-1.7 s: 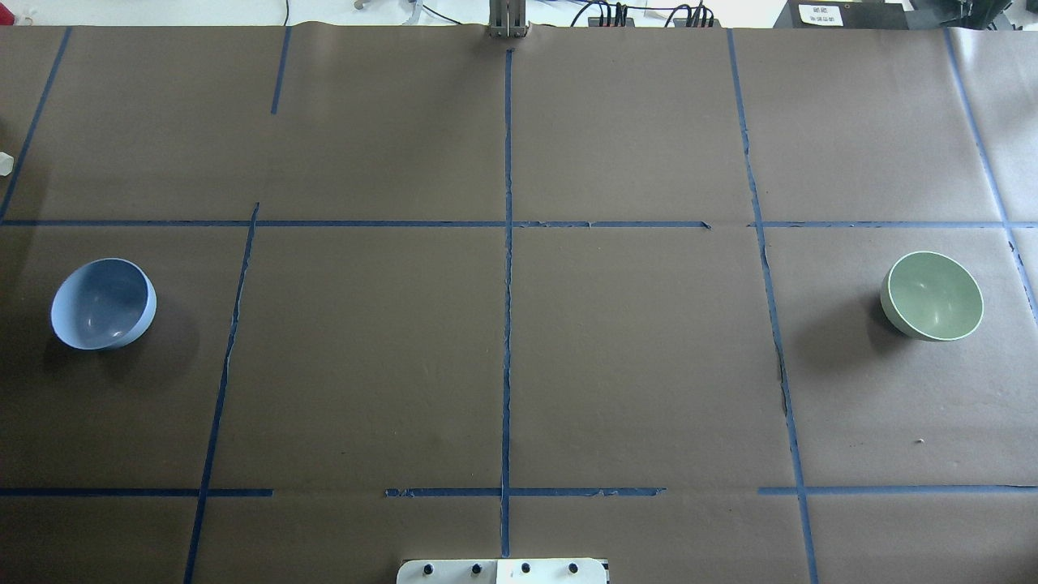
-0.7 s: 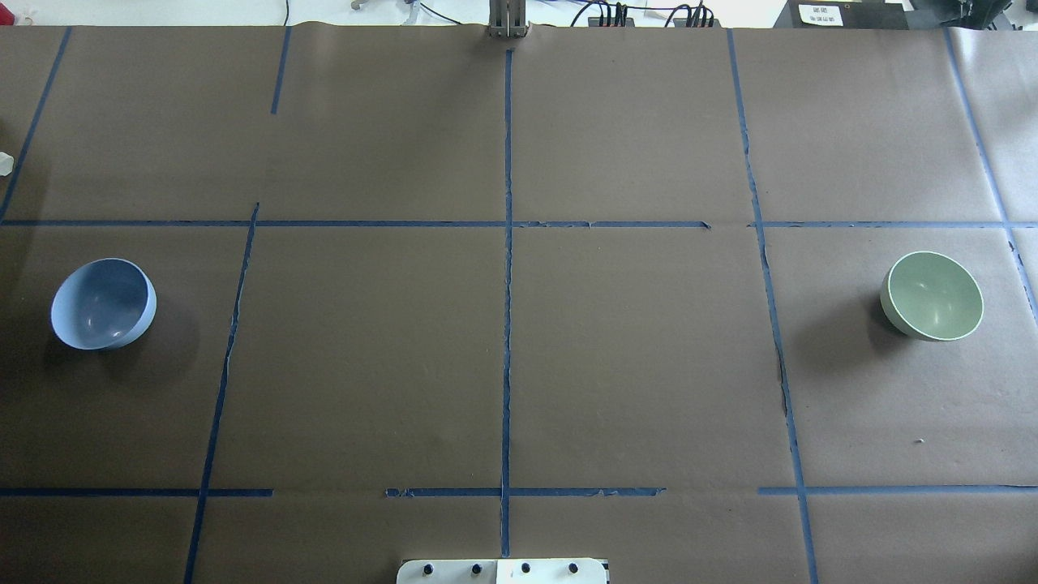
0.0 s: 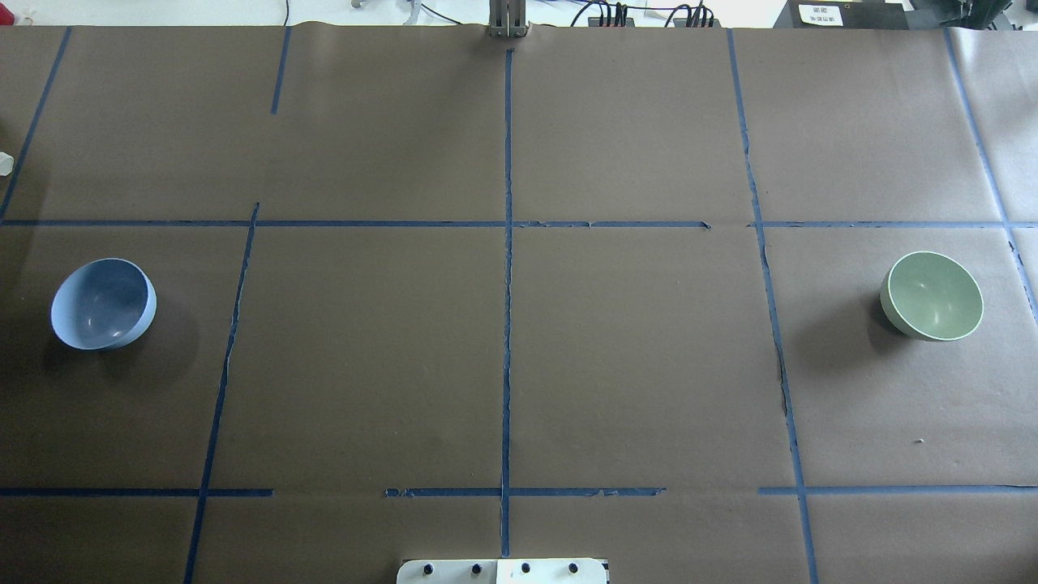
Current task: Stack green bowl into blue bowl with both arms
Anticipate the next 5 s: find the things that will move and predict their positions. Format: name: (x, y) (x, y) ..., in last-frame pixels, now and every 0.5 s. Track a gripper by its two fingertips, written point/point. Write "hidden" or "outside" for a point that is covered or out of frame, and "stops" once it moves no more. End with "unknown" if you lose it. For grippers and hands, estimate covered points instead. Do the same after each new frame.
blue bowl: (104, 303) (104, 303) (104, 303) (104, 303) (104, 303) (111, 300) (161, 274) (211, 247) (289, 242) (440, 287) (504, 310)
robot's left gripper: outside outside outside outside (10, 302)/(67, 296) (42, 311)/(82, 307) (64, 311)/(76, 310) (103, 292)/(106, 291) (261, 249)/(263, 248) (429, 319)/(431, 317) (466, 337)/(469, 336)

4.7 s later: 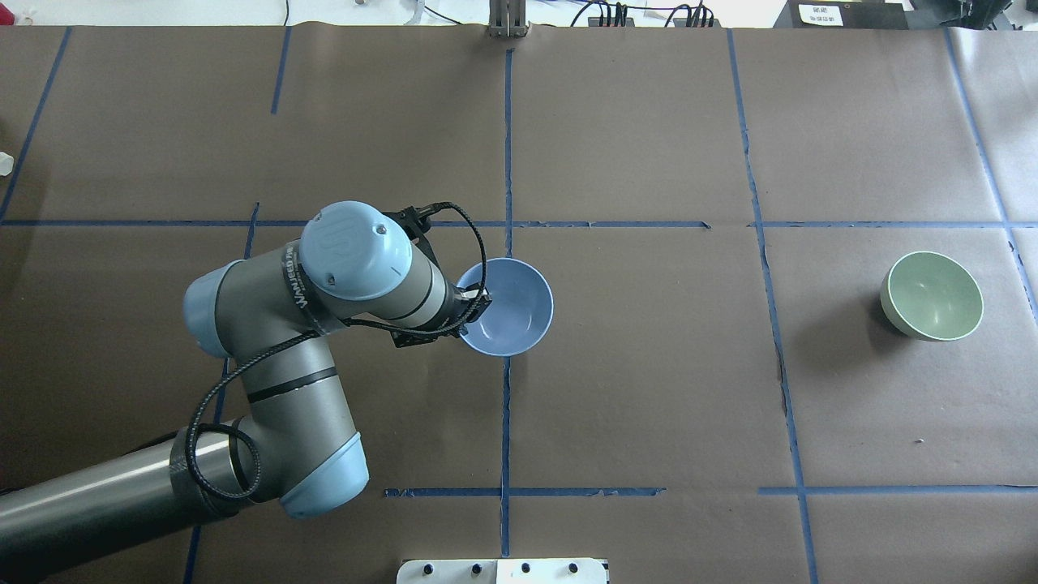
green bowl: (933, 295) (933, 295) (933, 295) (933, 295) (933, 295) (933, 295) (928, 297) (879, 267) (773, 194) (645, 210) (509, 261)
robot's left gripper: (457, 330)/(460, 329) (465, 338)/(467, 337) (443, 337)/(469, 326) (380, 296)/(444, 271) (292, 269)/(367, 247) (230, 257)/(308, 239) (221, 255)/(300, 236) (202, 255)/(281, 238) (74, 235)/(155, 243) outside/(24, 216) outside
robot's right gripper: outside outside outside outside (1024, 267)/outside (958, 302)/(1013, 311) (945, 303)/(979, 308) (951, 283)/(953, 284) (825, 207)/(828, 208) (622, 217)/(625, 218) (541, 276)/(544, 277)

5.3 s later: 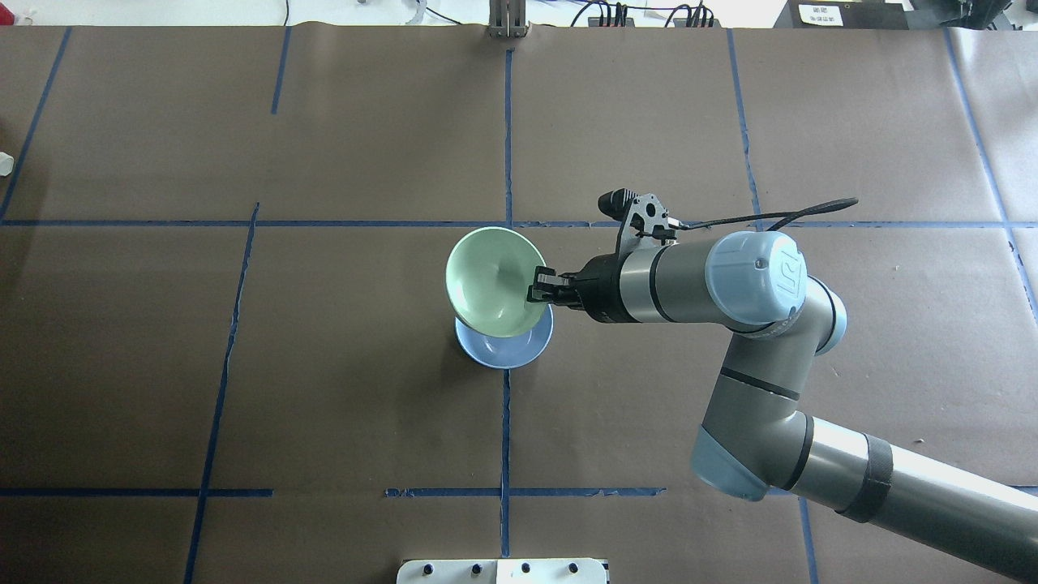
green bowl: (496, 282) (500, 299) (504, 316) stops
robot's right gripper: (530, 294)/(533, 294) (539, 308)/(543, 309) (523, 297)/(564, 309) (553, 267)/(611, 284) (710, 214)/(771, 213) (916, 216)/(973, 205) outside outside outside outside outside

